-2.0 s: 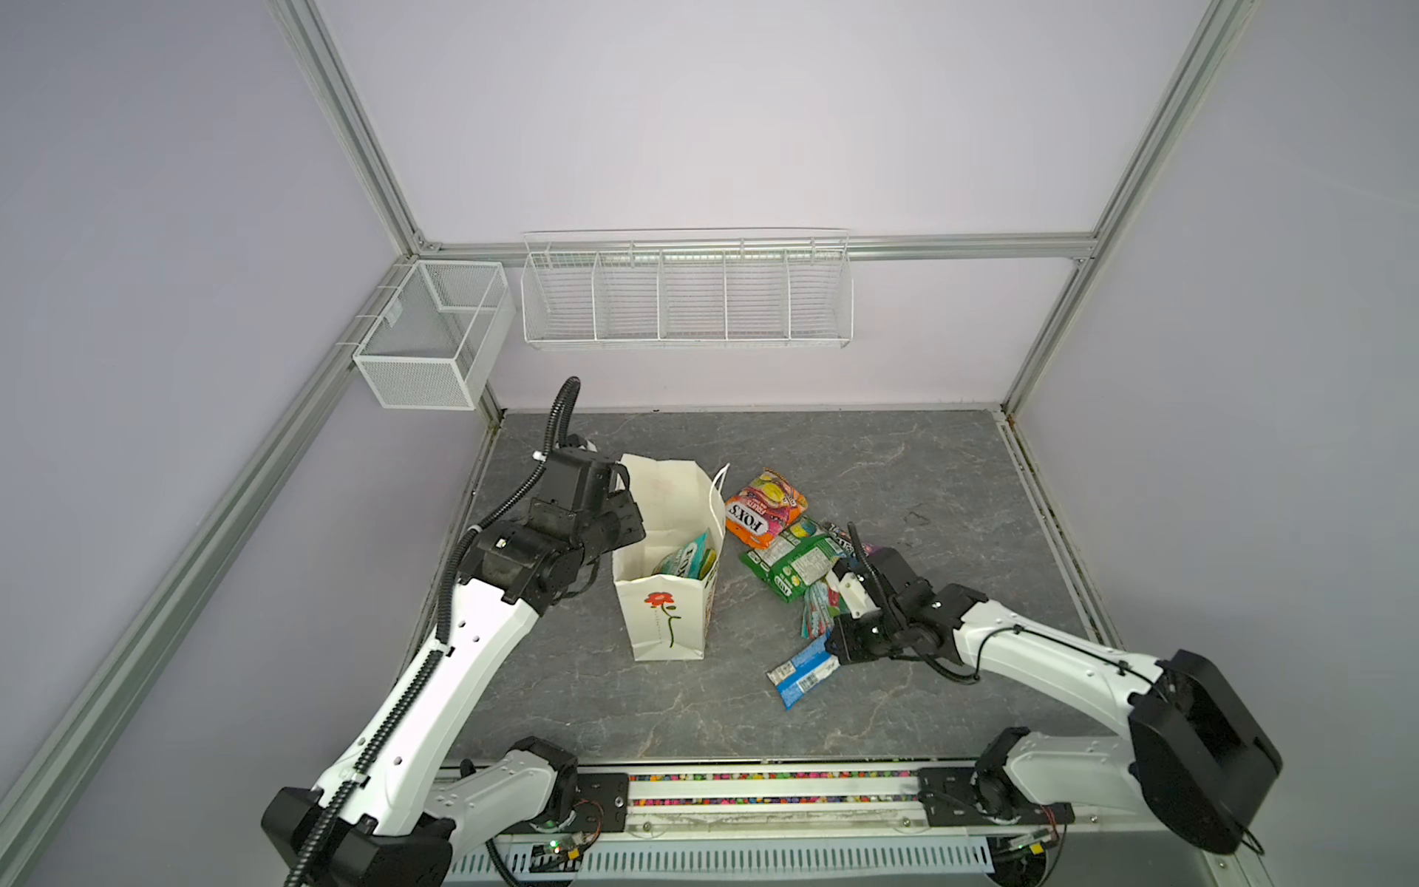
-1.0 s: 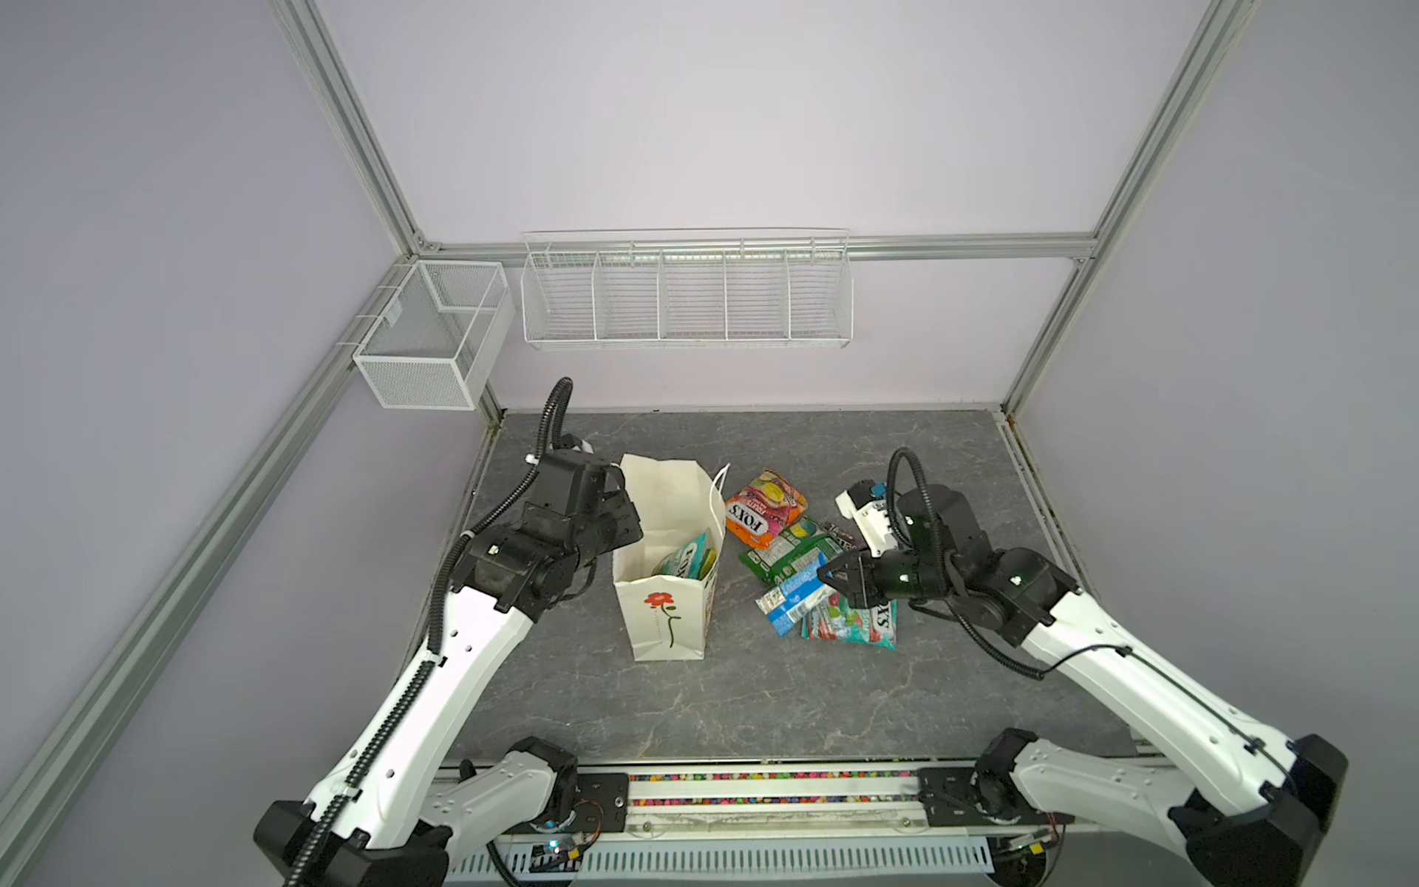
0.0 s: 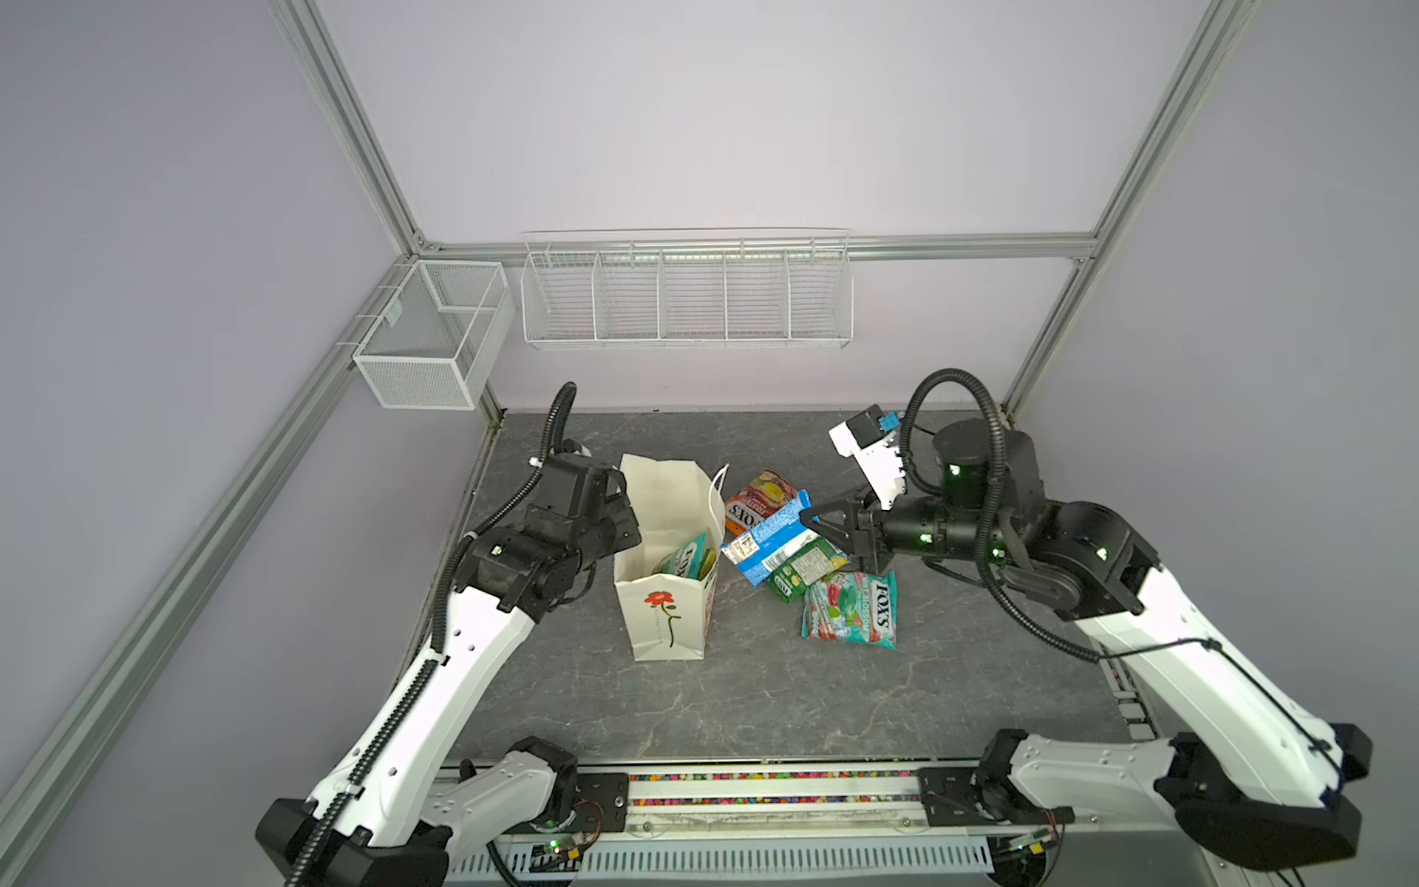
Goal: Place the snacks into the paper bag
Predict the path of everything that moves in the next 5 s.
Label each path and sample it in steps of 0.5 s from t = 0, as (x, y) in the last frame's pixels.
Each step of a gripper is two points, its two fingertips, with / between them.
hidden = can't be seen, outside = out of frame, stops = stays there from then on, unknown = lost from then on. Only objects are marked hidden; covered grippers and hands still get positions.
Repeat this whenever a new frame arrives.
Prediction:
white paper bag with red flower: (667, 557) (678, 553) (687, 552) (698, 552) stops
blue snack packet: (769, 537) (764, 524) (765, 508) (743, 495) (727, 506) (727, 508) (724, 505) (720, 503) (714, 503) (705, 514) (698, 548)
robot's left gripper: (619, 517)/(621, 517) (625, 515)/(627, 514) (640, 513)/(641, 512) (653, 509)/(655, 508) stops
robot's right gripper: (801, 517)/(803, 516) (792, 502)/(795, 500) (795, 488)/(798, 486) (765, 475)/(768, 474) (747, 484)/(750, 483) (745, 488)/(748, 487) (752, 477)/(755, 475) (741, 481)/(744, 480) (728, 480)/(731, 479) (717, 488)/(720, 487) (694, 493)/(716, 483)

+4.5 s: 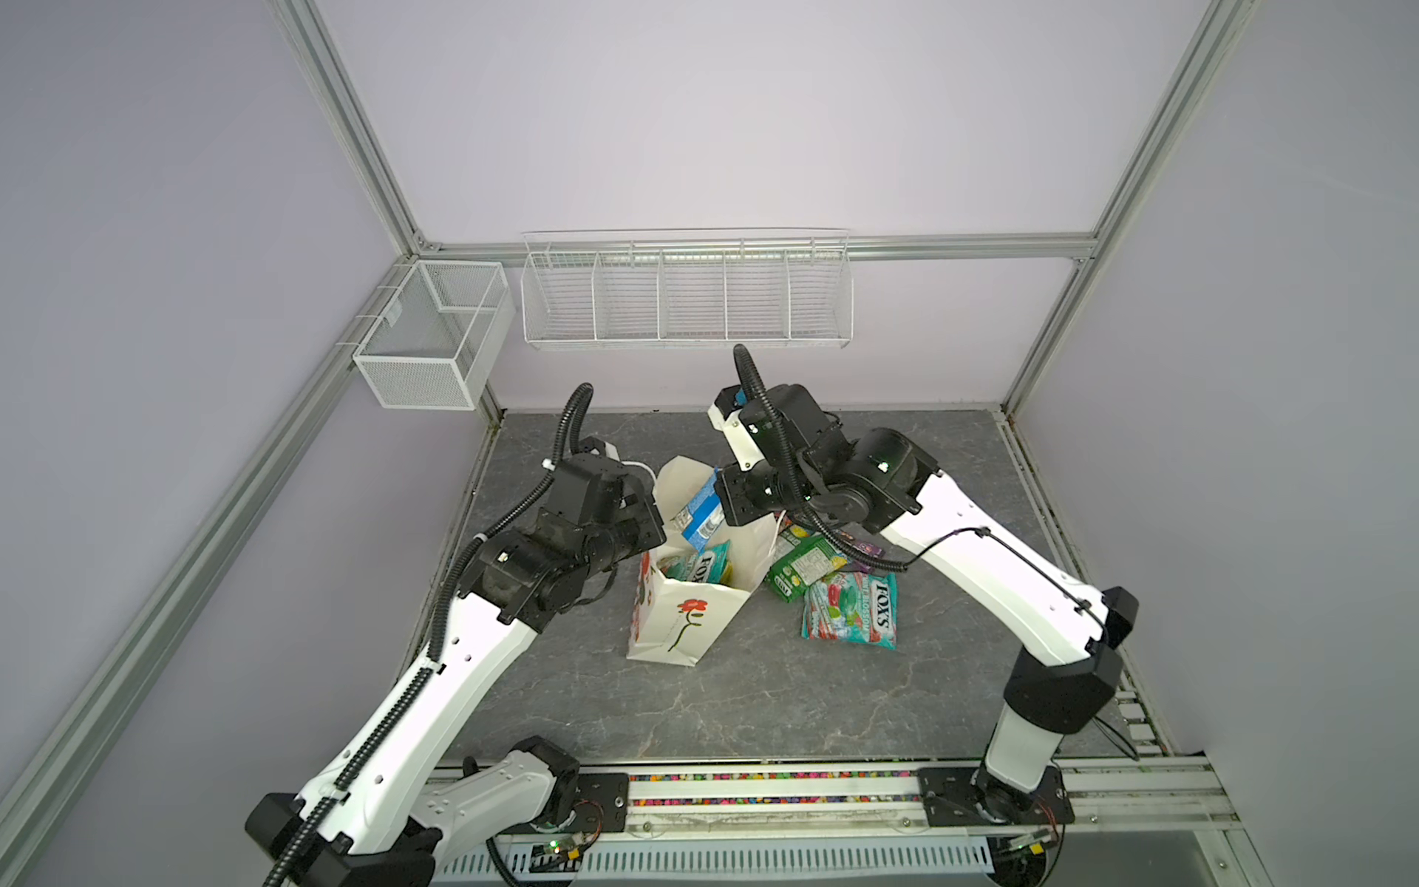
blue snack packet: (705, 514) (698, 548) (684, 551) stops
robot's right gripper: (717, 488)/(720, 487) (694, 493)/(716, 483) (686, 498)/(717, 483) (706, 511)/(756, 484) (754, 502)/(807, 484) (798, 508)/(852, 497) (849, 527)/(900, 527) (868, 540)/(917, 546) (878, 551)/(925, 564) (884, 573)/(932, 591) (884, 584)/(927, 606)

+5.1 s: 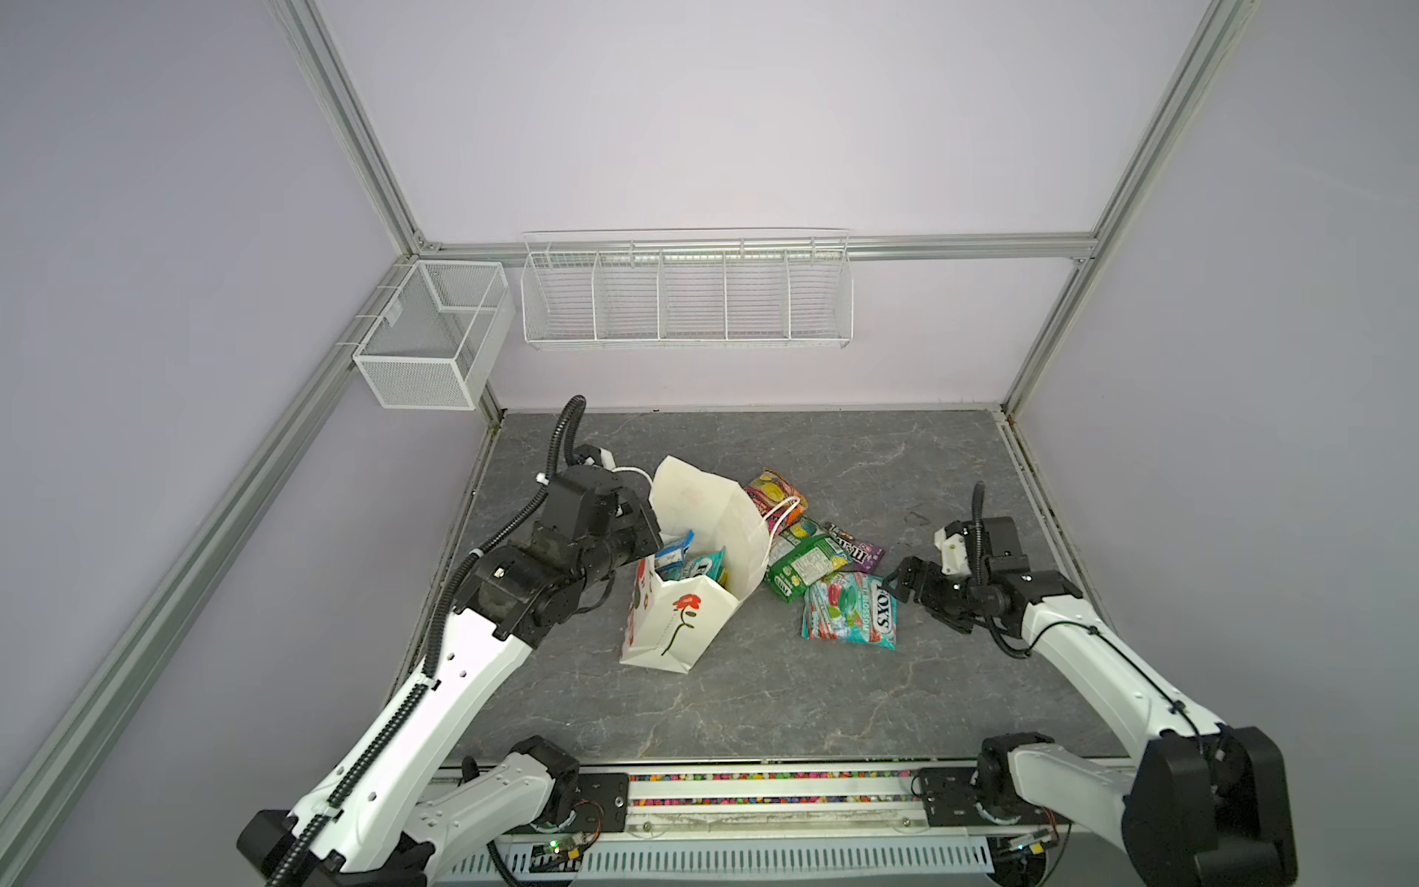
teal Fox's candy bag: (849, 610) (849, 610) (849, 610) (849, 610) (849, 610) (849, 610) (847, 610) (847, 608) (853, 603) (860, 587) (867, 569)
robot's right gripper: (883, 585)/(926, 607) (882, 589)/(917, 609) (878, 595)/(910, 614) (877, 599)/(902, 616) (875, 603)/(896, 618) (877, 603)/(891, 613) (880, 608)/(886, 612) (882, 606)/(884, 607) (884, 594)/(885, 595) (883, 580)/(884, 581) (884, 561)/(885, 561)

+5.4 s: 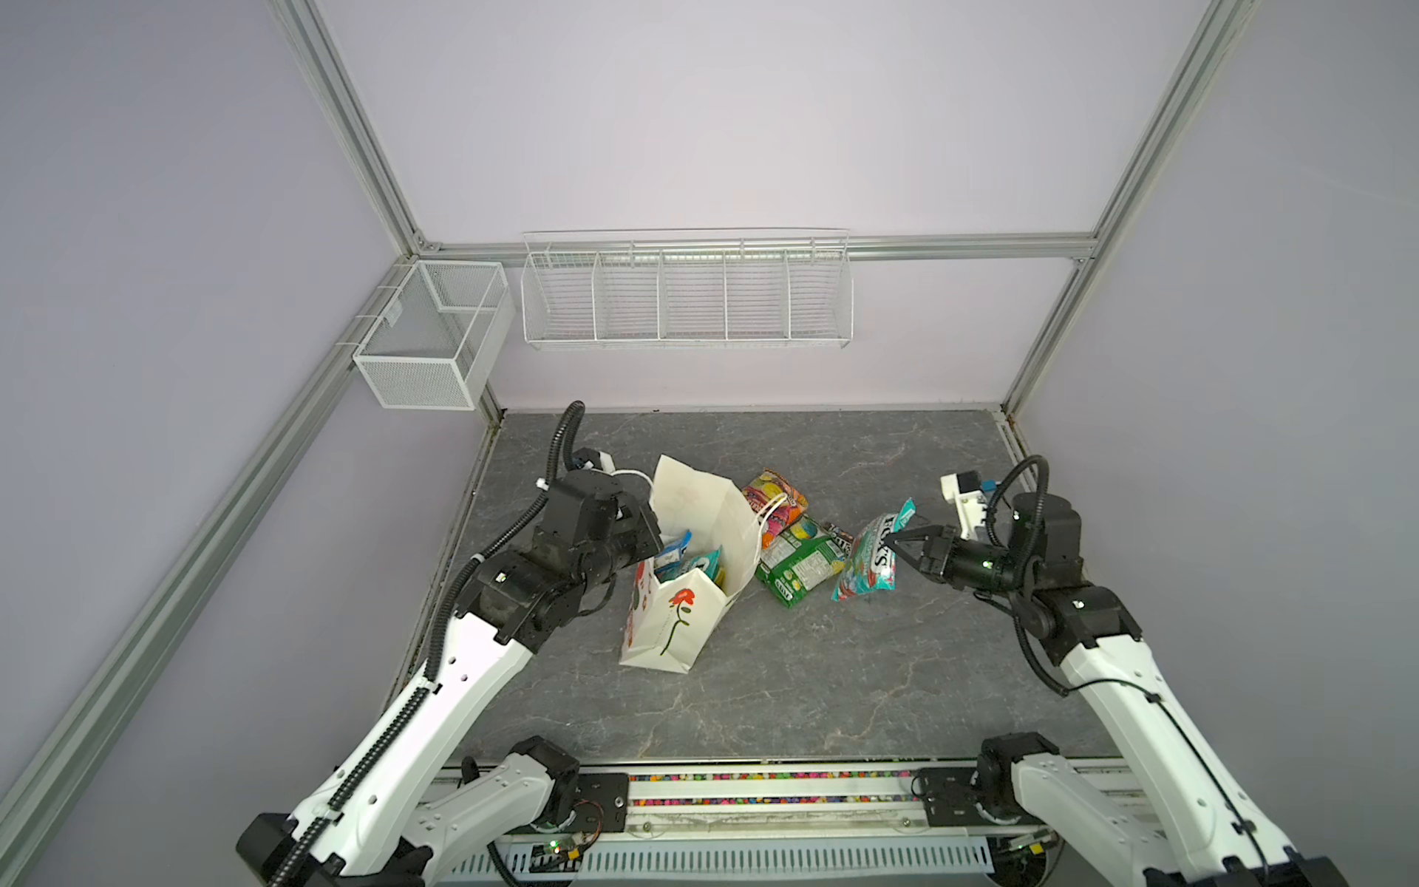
teal Fox's candy bag: (874, 554) (876, 537) (864, 522) (851, 506) (839, 490) (810, 475) (776, 476) (743, 480) (715, 488) (699, 497) (687, 510)
robot's right gripper: (885, 539)/(886, 540) (885, 521)/(886, 522) (879, 504)/(880, 505) (869, 481)/(869, 481) (851, 468)/(852, 468) (822, 455)/(822, 455) (784, 453)/(785, 453) (746, 461)/(747, 460) (718, 468)/(718, 468) (698, 479)/(699, 478) (687, 492)/(688, 492)

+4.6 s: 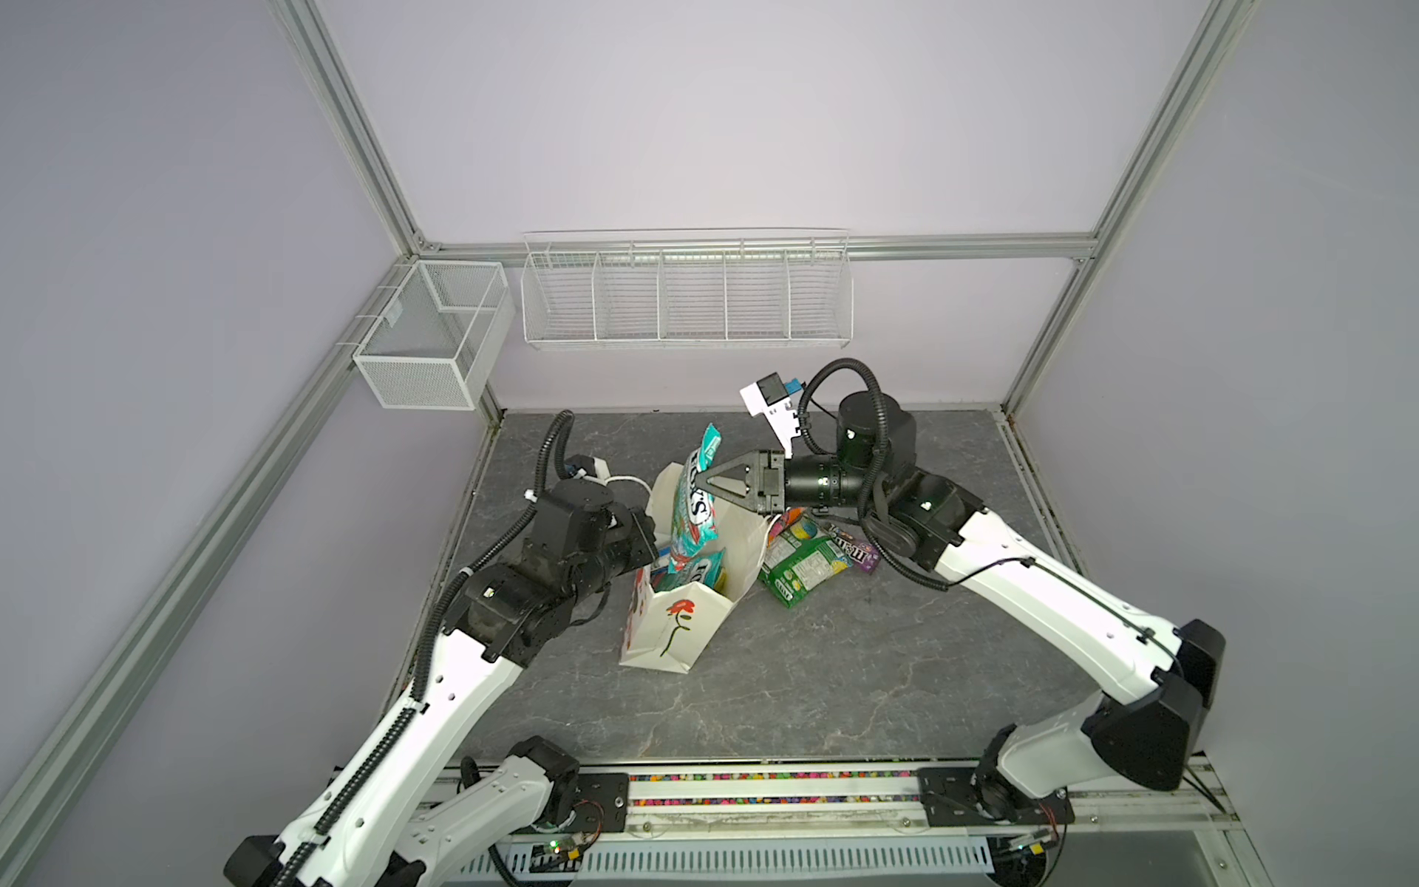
teal Fox's candy bag: (696, 499) (686, 512) (683, 520) (681, 524) (682, 528) (682, 536) (680, 546) stops
robot's right gripper: (695, 481)/(695, 481) (687, 493)/(688, 493) (681, 500)/(682, 500) (677, 504)/(678, 504) (677, 510)/(679, 510) (676, 513)/(678, 514) (672, 512)/(677, 514) (670, 511)/(678, 513) (694, 501)/(703, 503) (747, 475)/(756, 477) (779, 488)/(789, 492)

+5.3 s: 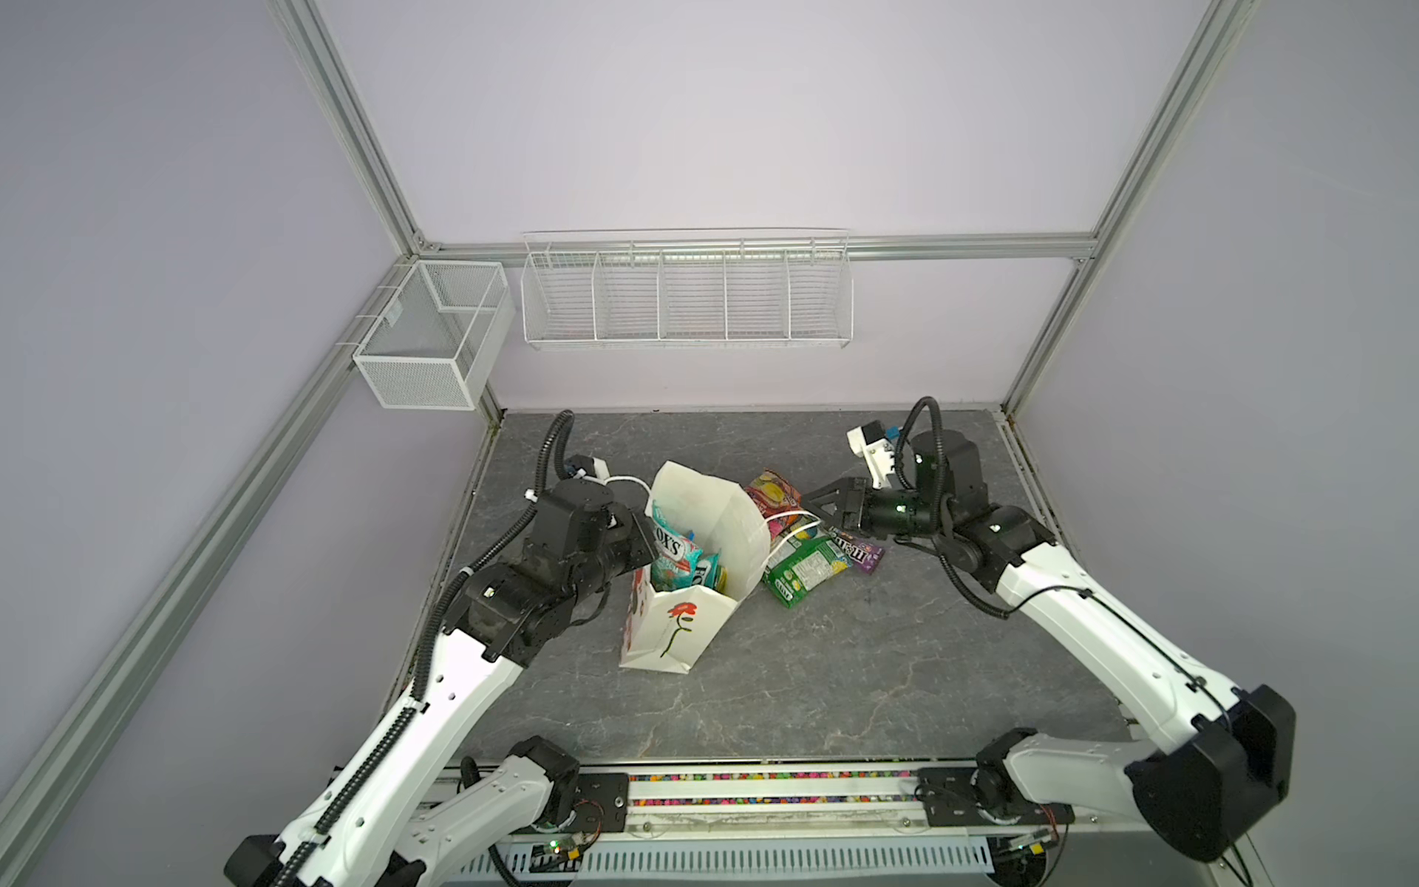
robot's right gripper: (800, 502)/(811, 506) (825, 522)/(837, 530) (841, 538)/(857, 550) (846, 542)/(863, 558) (843, 550)/(861, 571) (839, 556)/(856, 577) (836, 557)/(852, 579) (832, 553)/(843, 572) (830, 554)/(837, 567) (830, 565)/(833, 569) (830, 567)/(831, 569)

